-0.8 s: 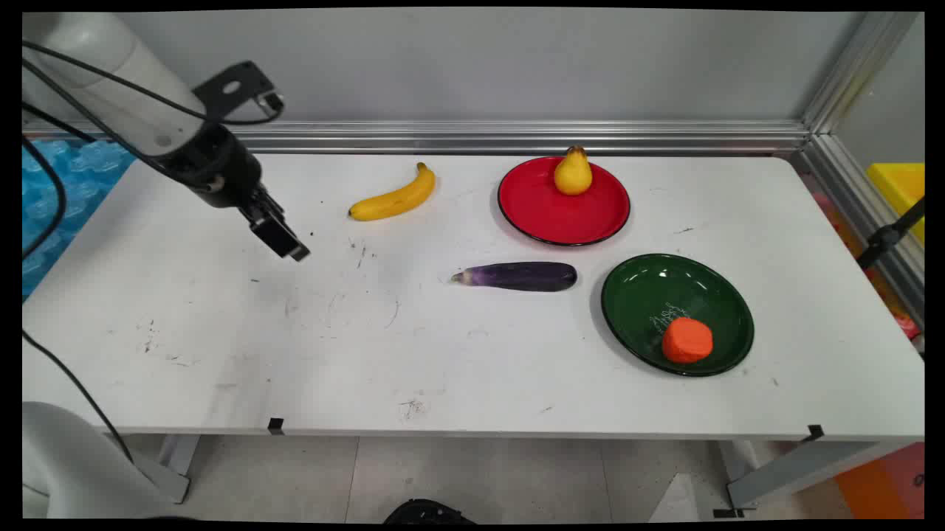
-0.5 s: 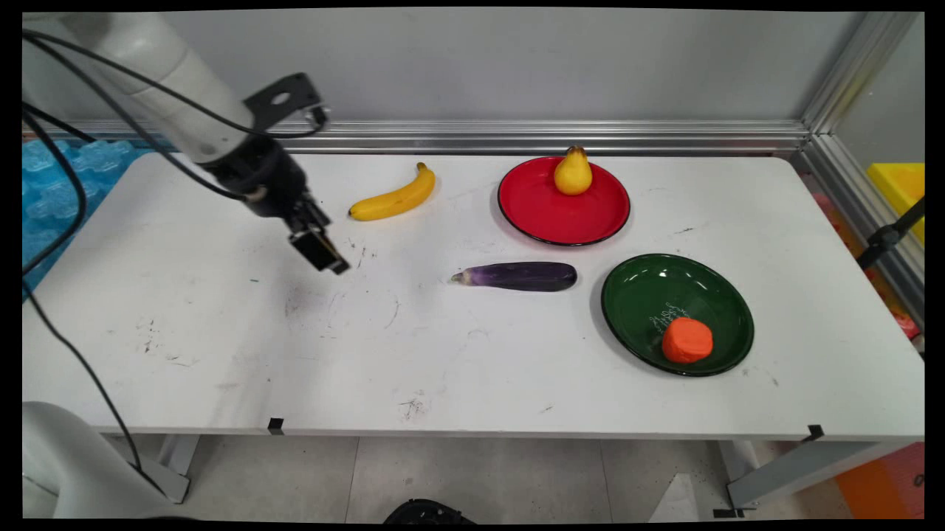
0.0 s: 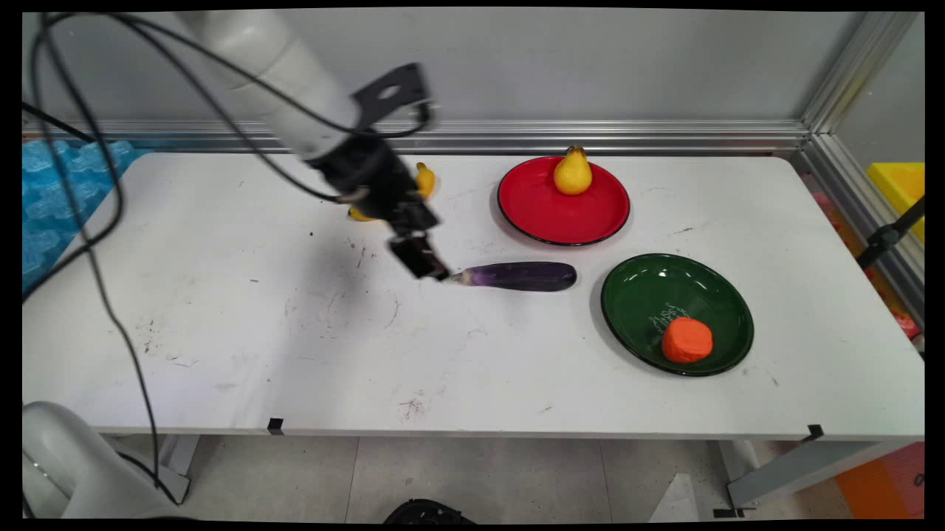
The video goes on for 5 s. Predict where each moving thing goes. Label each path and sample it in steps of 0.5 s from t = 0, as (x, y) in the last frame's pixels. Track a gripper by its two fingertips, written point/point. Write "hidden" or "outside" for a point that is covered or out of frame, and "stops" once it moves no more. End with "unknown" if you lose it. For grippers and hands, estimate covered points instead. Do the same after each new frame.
orange carrot chunk: (687, 341) (687, 341) (687, 341) (700, 338) (716, 335) (719, 328) (721, 322) (721, 323) (719, 321) (692, 296) (644, 280)
robot gripper: (425, 274)/(444, 277) (586, 295)/(602, 295) (675, 321)/(684, 315) (687, 334)/(691, 320) (687, 345)/(687, 323) (694, 348)/(693, 324) (705, 349)/(703, 324) (720, 347)/(715, 321) (721, 340)/(716, 317) (693, 315)/(690, 293) (641, 299)/(643, 278)

